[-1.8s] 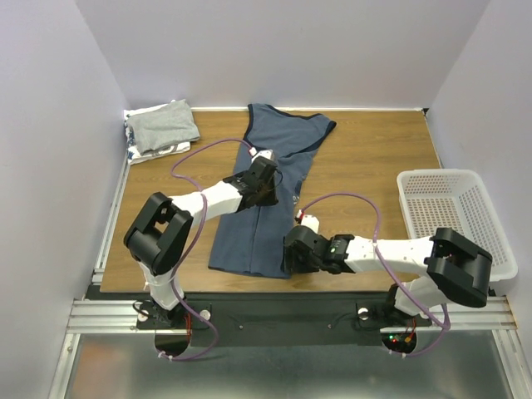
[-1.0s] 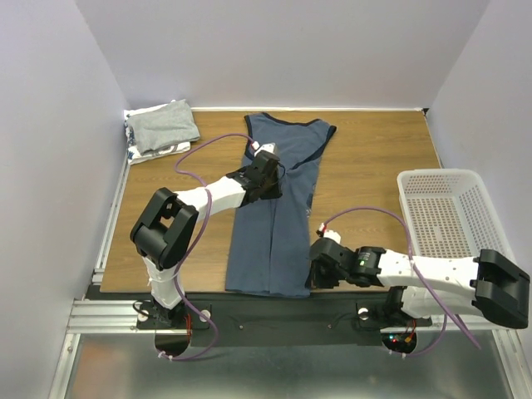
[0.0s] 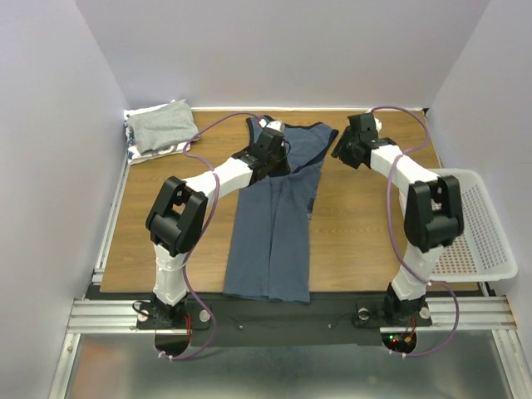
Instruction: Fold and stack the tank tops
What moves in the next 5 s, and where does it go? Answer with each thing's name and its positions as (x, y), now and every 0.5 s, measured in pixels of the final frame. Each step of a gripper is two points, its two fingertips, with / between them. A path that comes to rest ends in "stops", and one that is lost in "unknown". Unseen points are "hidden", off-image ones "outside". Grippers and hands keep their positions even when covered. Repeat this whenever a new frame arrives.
blue printed tank top: (278, 212) (278, 212) (278, 211) (278, 211) (280, 208) (285, 201) stops
robot's left gripper: (288, 170)/(290, 170) (294, 199)/(296, 199) (307, 212)/(308, 212) (311, 227)/(312, 227) (320, 234)/(321, 235) (308, 208)/(310, 209) (289, 214)/(291, 214) (279, 202)/(286, 202) (232, 231)/(244, 226) (222, 262)/(238, 253) (223, 277)/(240, 268)
robot's right gripper: (334, 154)/(345, 160) (329, 129)/(340, 134) (331, 128)/(342, 133) (338, 125)/(339, 125) (343, 125)/(345, 125) (329, 106)/(334, 107) (318, 122)/(335, 125) (318, 113)/(340, 117) (312, 168)/(334, 174) (312, 256)/(331, 260) (315, 284)/(332, 289)

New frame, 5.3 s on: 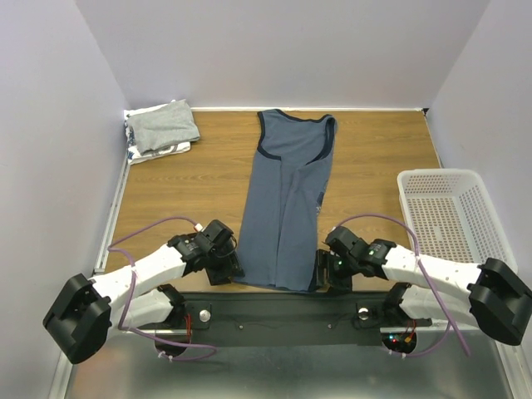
blue printed tank top: (285, 201) (285, 201) (285, 201) (285, 201) (285, 201) (287, 202) (289, 209) (290, 208) (290, 189) (291, 179) (289, 171)
robot's left gripper: (228, 282)/(243, 274) (235, 279)/(239, 277) (238, 276)/(240, 276) (239, 276)/(241, 276) (239, 277)/(241, 276) (245, 278)/(247, 278) (258, 295)/(260, 295) (262, 269)/(264, 269) (260, 208)/(262, 208) (266, 179)/(268, 178) (262, 167)/(268, 164)
robot's right gripper: (308, 292)/(326, 296) (306, 291)/(322, 295) (307, 289)/(320, 294) (300, 271)/(313, 277) (304, 278)/(316, 283) (308, 282)/(310, 283) (321, 292)/(321, 292) (310, 271)/(310, 271) (309, 210)/(309, 210) (317, 188)/(317, 188) (314, 175)/(319, 178)

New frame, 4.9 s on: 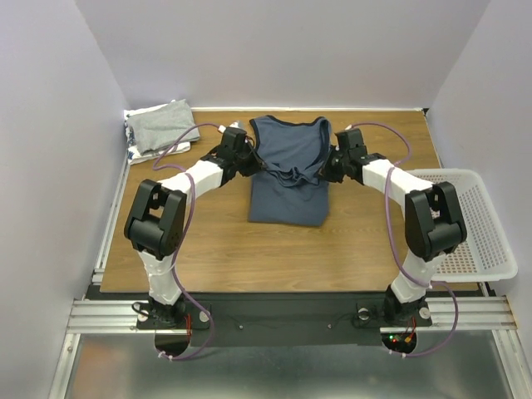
blue printed tank top: (289, 171) (289, 171) (289, 171) (289, 171) (289, 171) (289, 171) (289, 171) (289, 171) (292, 190) (292, 213) (287, 214)
robot's left gripper: (265, 166)/(266, 165) (254, 160)/(267, 151) (271, 187)/(271, 187) (268, 206)/(268, 206) (267, 207)/(268, 207) (253, 198)/(265, 192) (246, 222)/(259, 216) (252, 216)/(260, 212) (257, 231)/(257, 231) (259, 274)/(259, 274) (258, 254)/(258, 254)
robot's right gripper: (315, 175)/(316, 176) (311, 155)/(327, 163) (292, 170)/(298, 171) (298, 163)/(304, 165) (305, 154)/(315, 158) (320, 193)/(333, 197) (318, 219)/(332, 224) (317, 213)/(325, 217) (325, 227)/(325, 227) (324, 276)/(325, 276) (316, 247)/(316, 247)

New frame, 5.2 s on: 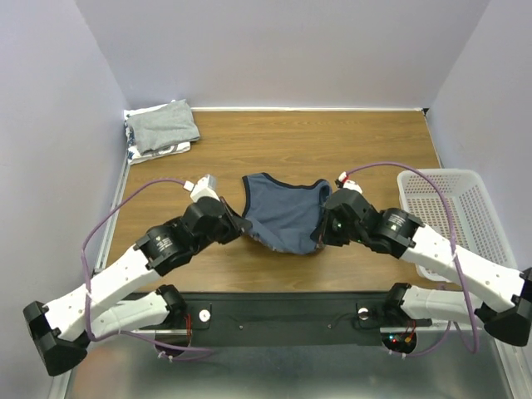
blue printed tank top: (285, 214) (286, 206) (285, 198) (286, 196) (289, 198) (280, 206) (262, 215) stops
robot's left gripper: (249, 223)/(249, 223) (250, 186)/(250, 186) (254, 161)/(266, 152) (249, 158)/(256, 152) (249, 192)/(254, 188) (239, 155)/(252, 146) (218, 189)/(232, 177) (223, 211)/(238, 199) (225, 219)/(240, 208) (228, 217)/(241, 207) (230, 215)/(243, 205)
robot's right gripper: (313, 234)/(314, 235) (324, 199)/(325, 200) (321, 174)/(338, 182) (302, 175)/(319, 179) (316, 192)/(327, 195) (311, 215)/(322, 220) (272, 230)/(285, 234) (275, 221)/(285, 221) (288, 236)/(296, 237) (278, 227)/(289, 226) (233, 243)/(247, 236)

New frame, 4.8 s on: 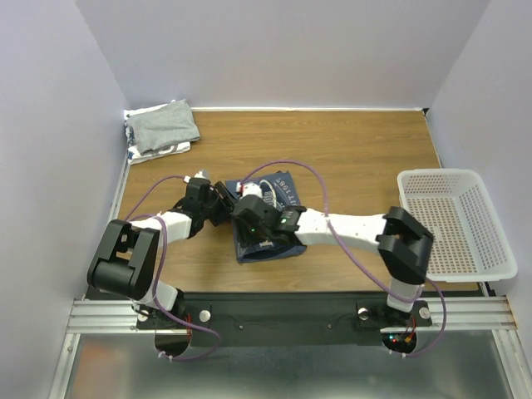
blue printed tank top: (265, 218) (265, 218) (267, 216) (270, 214) (271, 214) (267, 210) (259, 201) (234, 162) (216, 142) (199, 132) (181, 128)
robot's left gripper: (230, 215)/(243, 205) (230, 215)/(243, 205) (229, 215)/(243, 205) (220, 223)/(237, 210) (237, 223)/(252, 209) (244, 220)/(248, 217) (237, 192)/(239, 191) (213, 147)/(215, 146) (195, 123)/(197, 123) (184, 107)/(186, 107) (152, 106)/(154, 105)
robot's right gripper: (239, 237)/(251, 233) (233, 248)/(248, 239) (243, 245)/(244, 244) (253, 240)/(254, 240) (252, 236)/(253, 235) (251, 240)/(253, 239) (241, 233)/(263, 227) (261, 224)/(287, 217) stops

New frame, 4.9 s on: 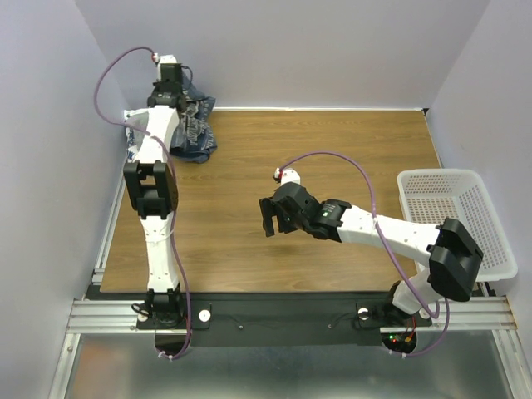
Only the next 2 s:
blue printed tank top: (188, 126) (163, 131) stops
robot's left gripper: (168, 105)/(170, 105) (126, 118)/(139, 111) (134, 118)/(152, 109) (207, 130)/(228, 123) (251, 206)/(272, 208)
robot's right gripper: (265, 224)/(290, 216) (265, 225)/(290, 217) (265, 225)/(291, 217) (270, 212)/(298, 206) (300, 217)/(328, 216)

